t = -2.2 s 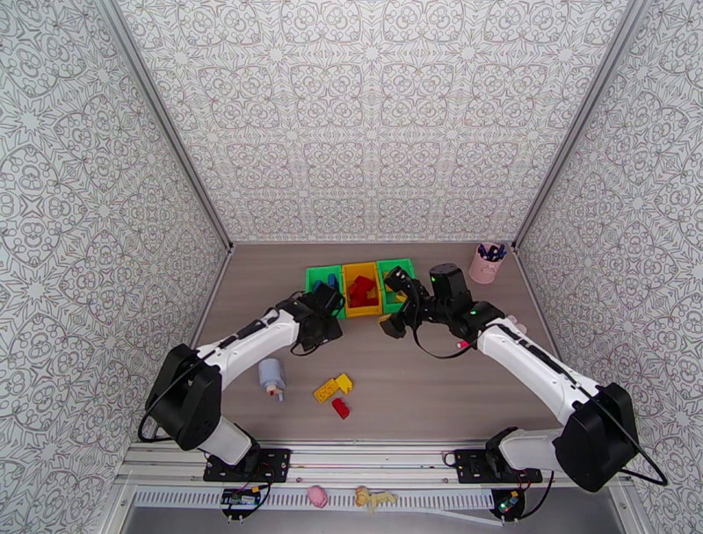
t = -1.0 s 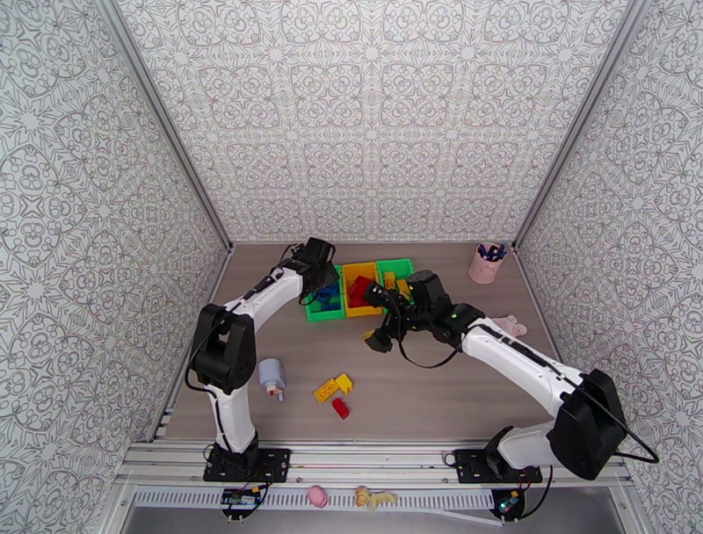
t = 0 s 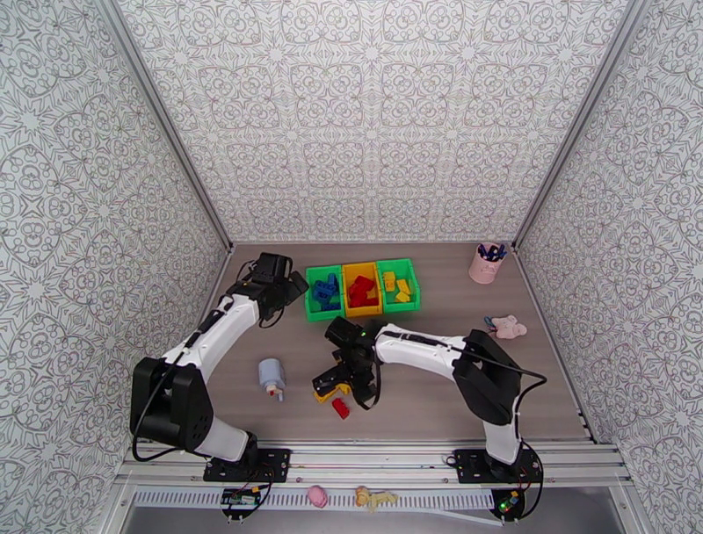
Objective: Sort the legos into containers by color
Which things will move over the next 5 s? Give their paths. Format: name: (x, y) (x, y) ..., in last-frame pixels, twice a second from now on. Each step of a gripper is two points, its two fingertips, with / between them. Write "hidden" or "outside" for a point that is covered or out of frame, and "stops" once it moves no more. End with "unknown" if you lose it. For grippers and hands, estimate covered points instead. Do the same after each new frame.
small yellow lego brick: (344, 382) (344, 382) (344, 383) (355, 364) (393, 306) (393, 287) (395, 292) stops
left gripper: (275, 280)/(304, 282) (275, 280)/(304, 282) (275, 280)/(304, 282) (284, 282)/(320, 289) (313, 311)/(342, 325) (328, 326)/(359, 348) (327, 327)/(359, 348) (328, 346)/(356, 367) (330, 365)/(353, 386) (329, 376)/(349, 393) (327, 383)/(340, 396)
right gripper: (342, 396)/(346, 370) (343, 394)/(347, 373) (344, 391)/(347, 376) (357, 373)/(359, 356) (389, 316)/(397, 301) (389, 288)/(401, 281) (386, 287)/(409, 278) (387, 296)/(411, 284) (388, 305)/(412, 289) stops

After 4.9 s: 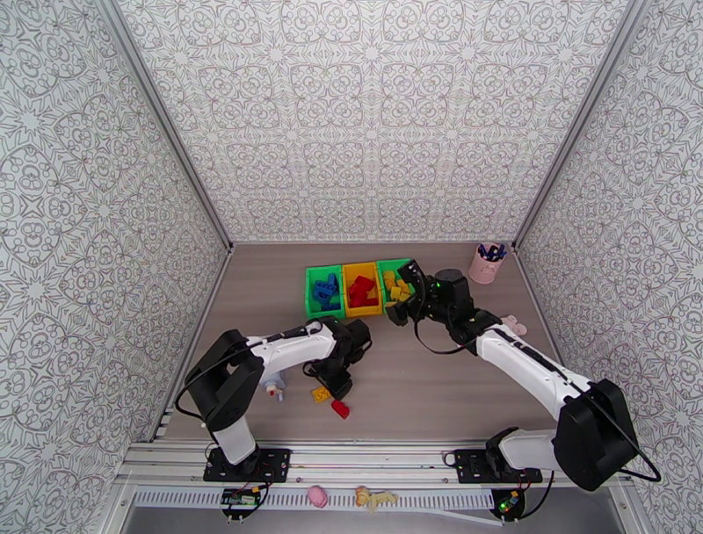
long yellow lego brick: (325, 391) (324, 391) (323, 382) hidden (384, 276) (393, 271) (397, 285) stops
left gripper: (327, 383)/(341, 397) (326, 383)/(337, 395) (325, 376)/(335, 387) (350, 327)/(361, 333) (376, 276)/(389, 277) (382, 265)/(397, 266) (362, 266)/(390, 267) (315, 262)/(350, 260) (298, 267)/(333, 263) (285, 271)/(320, 266) (286, 273)/(321, 269)
right gripper: (388, 309)/(412, 293) (389, 309)/(413, 293) (392, 311)/(417, 295) (403, 318)/(431, 302) (406, 323)/(435, 307) (406, 324)/(435, 307) (405, 321)/(433, 305) (371, 355)/(397, 335) (349, 392)/(371, 374) (333, 420)/(350, 405) (341, 409)/(352, 401)

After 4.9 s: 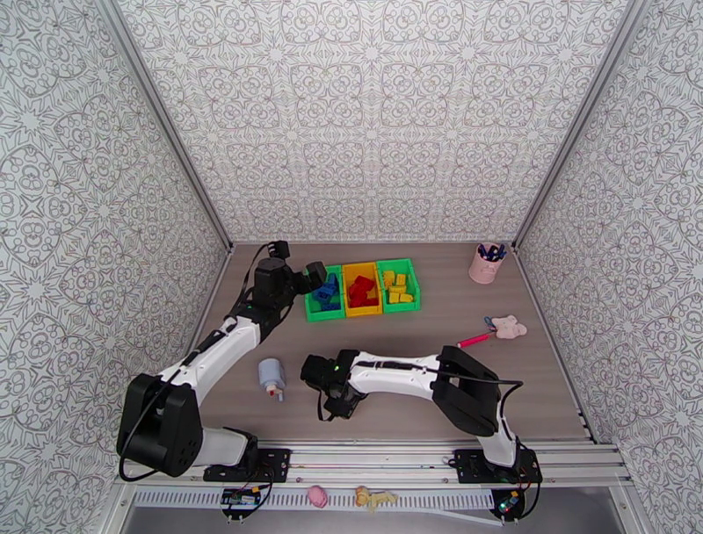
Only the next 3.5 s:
left gripper: (286, 271)/(321, 267) (286, 278)/(323, 279) (300, 295)/(335, 302) (314, 312)/(347, 326) (318, 318)/(350, 334) (257, 317)/(299, 319) (228, 322)/(273, 317) (232, 320)/(275, 317)
right gripper: (339, 414)/(350, 407) (349, 386)/(360, 379) (354, 348)/(365, 342) (359, 310)/(370, 305) (359, 284)/(380, 278) (406, 288)/(441, 285) (447, 301)/(489, 301) (457, 307)/(500, 308)

